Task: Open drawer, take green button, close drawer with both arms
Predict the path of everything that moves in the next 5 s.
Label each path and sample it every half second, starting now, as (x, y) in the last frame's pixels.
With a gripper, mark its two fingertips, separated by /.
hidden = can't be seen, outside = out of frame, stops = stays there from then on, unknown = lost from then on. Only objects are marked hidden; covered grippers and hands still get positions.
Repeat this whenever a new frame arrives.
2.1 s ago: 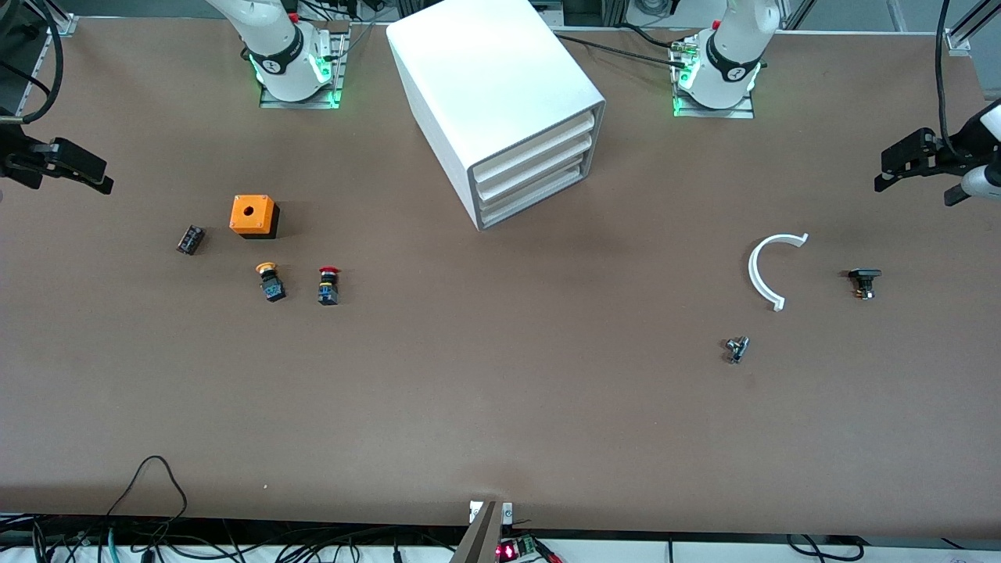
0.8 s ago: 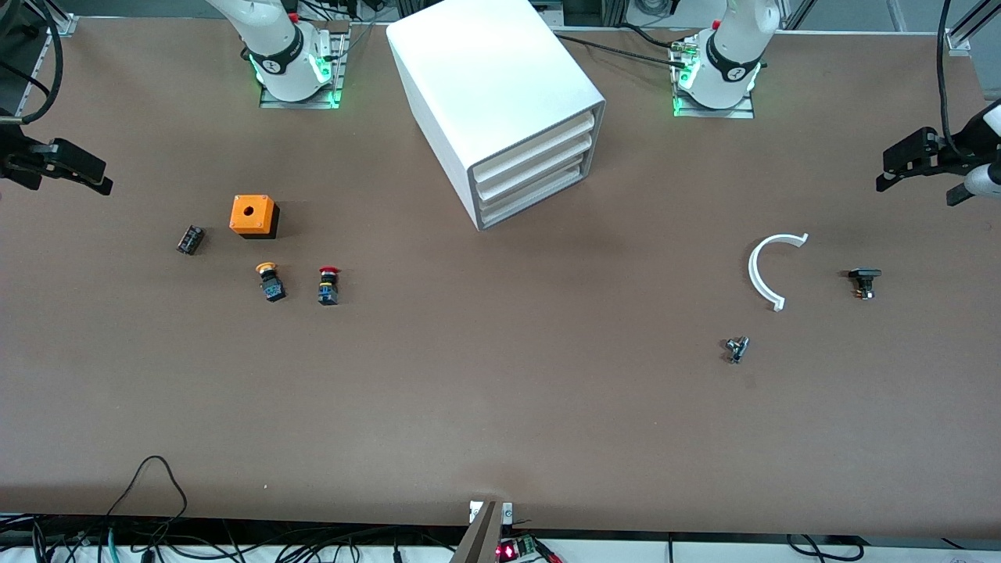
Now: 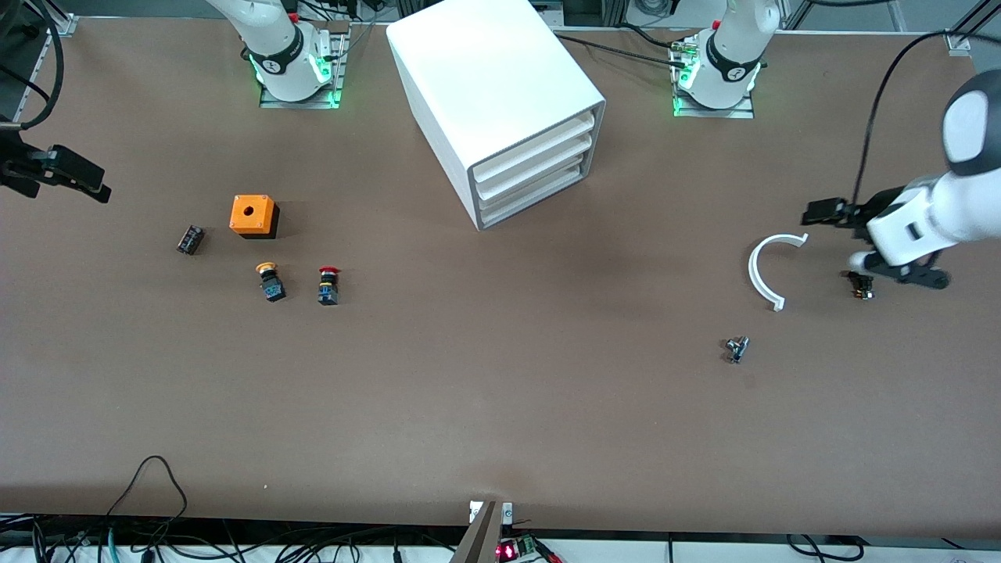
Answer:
white drawer: (507, 152) (507, 152) (507, 152) (507, 152) (507, 152) (507, 152) (527, 179) (545, 204) (552, 214) stops
robot's left gripper: (803, 220)/(850, 232) (659, 239)/(689, 249) (566, 200)/(589, 212) (548, 182)/(569, 193) (540, 174)/(558, 183) (535, 170)/(546, 176) (555, 202)/(561, 206) (581, 237)/(586, 239) (611, 271)/(629, 277) (723, 273)/(756, 290) (834, 195)/(894, 207)
robot's right gripper: (39, 192)/(105, 197) (45, 201)/(110, 206) (69, 215)/(131, 219) (76, 218)/(138, 222) (82, 220)/(144, 222) (93, 219)/(155, 220) (134, 230)/(193, 227) (193, 244)/(248, 236) (302, 251)/(353, 231) (440, 253)/(470, 212) (530, 241)/(541, 195)

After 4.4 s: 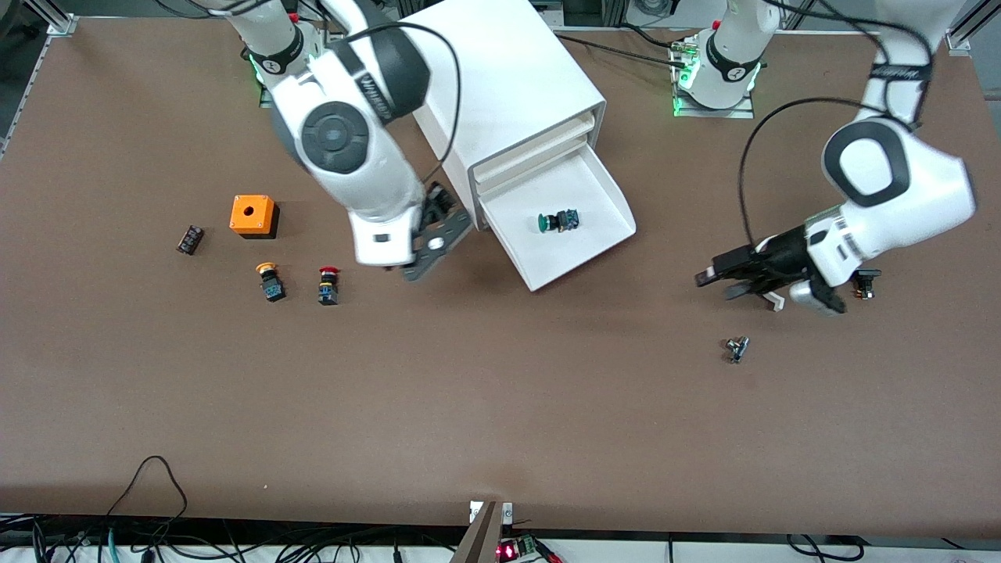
robot's left gripper: (697, 283)/(723, 296) (819, 211)/(874, 227) (851, 188)/(914, 196) (853, 192)/(916, 199) (855, 193)/(918, 199) (856, 192)/(920, 199) (856, 194)/(920, 200) (854, 195)/(918, 202) (856, 198)/(920, 204) (848, 220)/(911, 226) (703, 278)/(752, 272)
robot's right gripper: (403, 260)/(440, 223) (517, 241)/(532, 194) (544, 242)/(549, 197) (561, 245)/(562, 203) (560, 247)/(560, 207) (567, 237)/(564, 201) (561, 237)/(560, 217) (562, 237)/(560, 220) (565, 240)/(565, 221) (479, 284)/(488, 264) (409, 295)/(427, 284)

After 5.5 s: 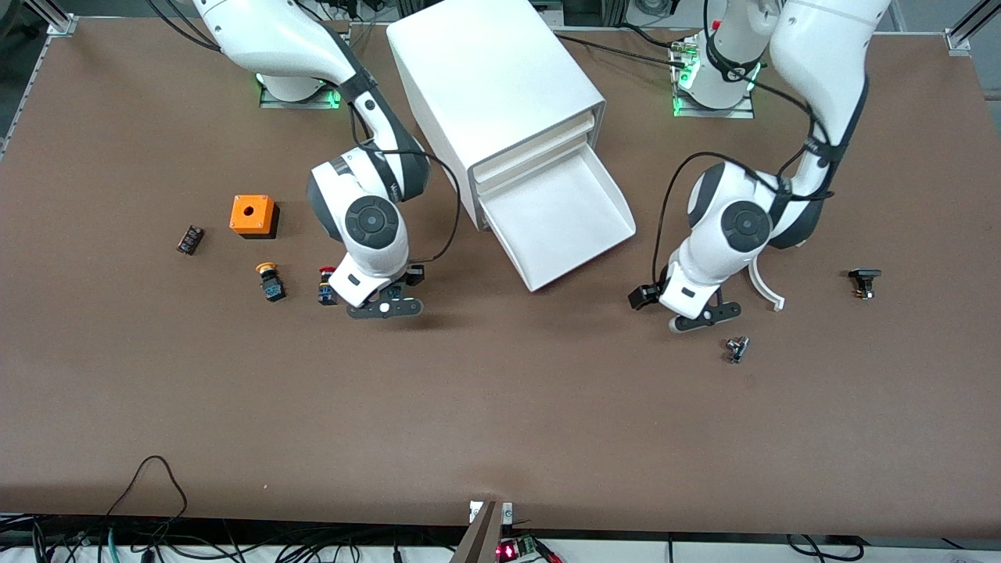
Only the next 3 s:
white drawer: (552, 214) (544, 203) (528, 181) (519, 169) (510, 156) stops
robot's left gripper: (636, 305)/(675, 295) (581, 269)/(619, 262) (551, 221)/(590, 220) (541, 200)/(580, 202) (605, 258)/(649, 253) (750, 229)/(804, 229) (855, 178)/(918, 183)
robot's right gripper: (376, 288)/(396, 287) (369, 287)/(388, 289) (343, 283)/(381, 288) (285, 270)/(335, 281) (173, 251)/(230, 269) (43, 234)/(109, 242) (31, 205)/(97, 211)

